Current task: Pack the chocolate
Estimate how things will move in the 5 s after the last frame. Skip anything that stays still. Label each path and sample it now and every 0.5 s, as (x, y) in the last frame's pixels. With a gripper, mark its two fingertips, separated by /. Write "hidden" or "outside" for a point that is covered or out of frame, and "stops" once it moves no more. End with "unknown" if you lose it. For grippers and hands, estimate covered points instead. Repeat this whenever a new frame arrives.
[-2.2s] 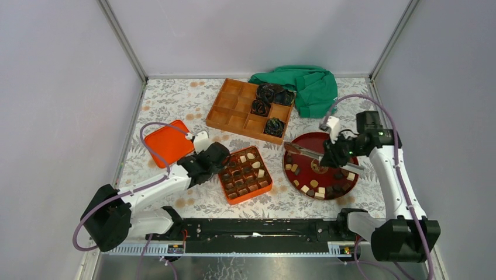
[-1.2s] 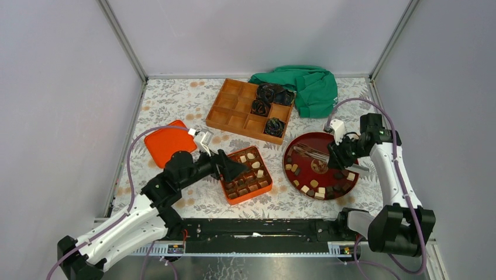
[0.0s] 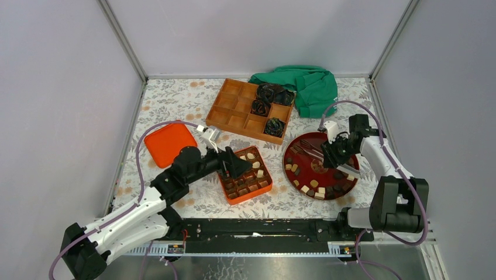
orange compartment chocolate box: (245, 175) (245, 175) (245, 175) (245, 175) (245, 175) (242, 173) (240, 162) (244, 165) (245, 171) stops
metal tongs: (329, 160) (327, 158) (328, 156) (327, 157) (325, 155) (319, 151) (310, 152) (304, 166) (300, 173) stops
robot's left gripper: (239, 157)/(252, 163) (238, 156)/(252, 163) (221, 164)/(236, 163) (213, 169)/(221, 166) (219, 171)/(219, 171) (216, 166)/(216, 166) (215, 152)/(215, 152) (219, 155)/(219, 155) (220, 165)/(220, 165) stops
robot's right gripper: (324, 166)/(330, 161) (324, 163)/(327, 159) (327, 160)/(331, 156) (325, 163)/(329, 159) (325, 160)/(328, 156) (317, 156)/(320, 152) (310, 158)/(311, 151) (306, 173)/(305, 166) (304, 177)/(302, 171) (305, 180)/(303, 173) (301, 178)/(300, 170)

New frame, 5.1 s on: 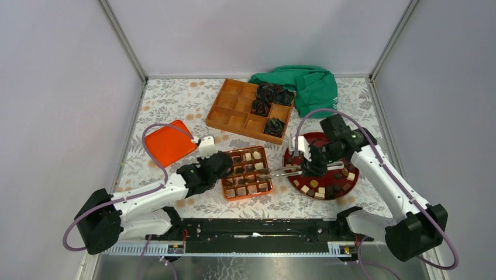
metal tongs: (301, 169) (318, 164) (328, 161) (328, 160) (324, 161) (315, 163) (305, 166) (297, 172) (294, 171) stops
robot's left gripper: (220, 166)/(220, 166) (216, 165)/(227, 162) (221, 159)/(238, 159) (225, 160)/(242, 162) (230, 161)/(245, 164) (238, 163)/(250, 168) (234, 162)/(247, 167) (226, 165)/(241, 167) stops
robot's right gripper: (302, 176)/(301, 168) (324, 166)/(329, 161) (325, 167)/(330, 162) (322, 167)/(327, 163) (322, 164)/(325, 161) (323, 163)/(325, 159) (311, 168)/(311, 162) (300, 177)/(298, 171) (295, 175)/(294, 170) stops

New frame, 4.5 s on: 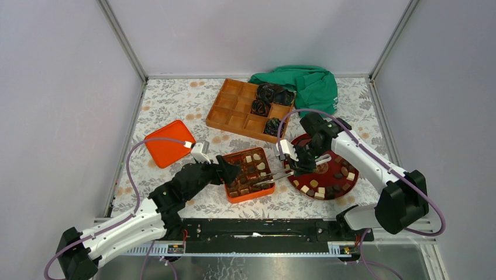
metal tongs: (291, 171) (291, 168) (310, 156) (315, 151) (322, 154) (332, 160) (341, 164) (351, 167) (360, 170) (359, 168) (359, 165)
robot's left gripper: (225, 166)/(240, 167) (227, 166)/(241, 167) (238, 159)/(246, 163) (254, 155)/(262, 157) (254, 156)/(264, 156) (226, 157)/(242, 159) (221, 162)/(239, 165) stops
robot's right gripper: (294, 176)/(293, 169) (294, 173)/(292, 167) (308, 163)/(309, 158) (313, 156)/(316, 152) (315, 159)/(318, 154) (327, 167)/(332, 161) (340, 176)/(345, 170) (353, 175)/(360, 170) (359, 179)/(368, 174) (357, 176)/(365, 172) (354, 172)/(361, 169)

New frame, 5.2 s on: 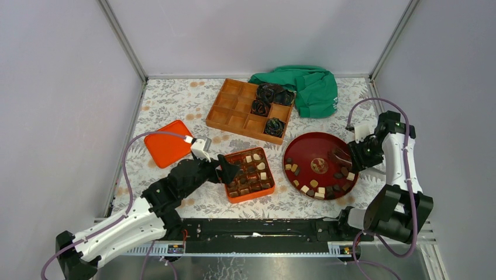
metal tongs: (358, 164) (360, 162) (360, 161) (360, 160) (359, 156) (359, 154) (357, 153) (350, 160) (345, 165) (342, 163) (340, 162)
robot's left gripper: (222, 162)/(239, 167) (222, 163)/(240, 167) (222, 162)/(240, 167) (223, 163)/(240, 167) (224, 164)/(241, 168) (224, 164)/(241, 168) (222, 164)/(239, 168) (214, 172)/(231, 168) (212, 171)/(228, 169) (210, 171)/(226, 169) (214, 172)/(222, 170)
robot's right gripper: (354, 171)/(362, 168) (355, 169)/(363, 166) (354, 167)/(363, 164) (352, 167)/(362, 164) (351, 163)/(359, 161) (351, 161)/(358, 159) (351, 160)/(357, 158) (346, 167)/(352, 165) (340, 172)/(345, 169) (338, 171)/(343, 168) (335, 169)/(340, 165)

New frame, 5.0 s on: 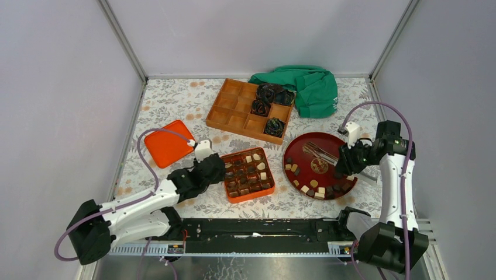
orange compartment chocolate box: (247, 175) (247, 177) (246, 178) (245, 177) (244, 166) (245, 164) (245, 162) (245, 163) (247, 164) (246, 168) (246, 169)
metal tongs: (339, 162) (334, 159) (329, 155) (325, 153) (321, 155) (314, 162) (310, 167) (304, 172) (291, 171) (280, 169) (276, 168)
robot's left gripper: (214, 172)/(222, 170) (219, 169)/(225, 168) (222, 170)/(224, 170) (222, 168)/(223, 168) (221, 157)/(221, 157) (223, 151)/(223, 151) (222, 150)/(222, 150) (222, 151)/(222, 151) (223, 153)/(223, 153) (222, 159)/(222, 159) (222, 160)/(222, 160)
robot's right gripper: (335, 169)/(339, 165) (334, 164)/(338, 161) (327, 159)/(331, 155) (323, 159)/(326, 154) (320, 161)/(321, 155) (314, 169)/(314, 162) (310, 173)/(310, 166) (306, 177)/(305, 170) (295, 176)/(293, 170) (283, 173)/(281, 166) (279, 172)/(277, 166)

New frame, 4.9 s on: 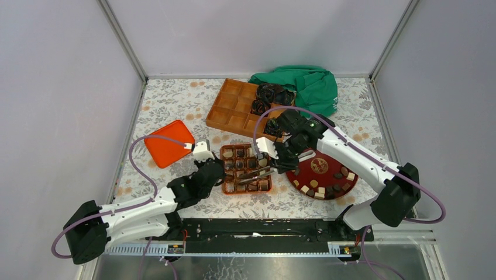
metal tongs: (276, 168) (275, 169) (290, 153) (333, 159) (342, 184) (346, 186) (344, 187) (338, 176) (324, 162) (298, 167) (289, 160)
round caramel-coloured chocolate: (314, 183) (314, 183) (314, 183) (314, 183) (314, 183) (313, 183) (313, 181) (304, 167) (285, 152) (258, 165) (246, 166)
robot's left gripper: (222, 160)/(222, 160) (222, 160)/(222, 160) (219, 164)/(219, 164) (212, 164)/(222, 160) (217, 154)/(232, 153) (227, 159)/(242, 161) (228, 160)/(243, 161) (218, 167)/(229, 164) (213, 168)/(220, 166) (217, 167)/(217, 167) (217, 158)/(217, 158)
robot's right gripper: (279, 172)/(277, 166) (279, 174)/(277, 166) (291, 160)/(291, 154) (330, 166)/(335, 160) (339, 189)/(344, 182) (346, 194)/(352, 185) (345, 195)/(348, 190) (340, 182)/(344, 177) (324, 170)/(327, 165) (302, 173)/(302, 167) (291, 167)/(290, 160)

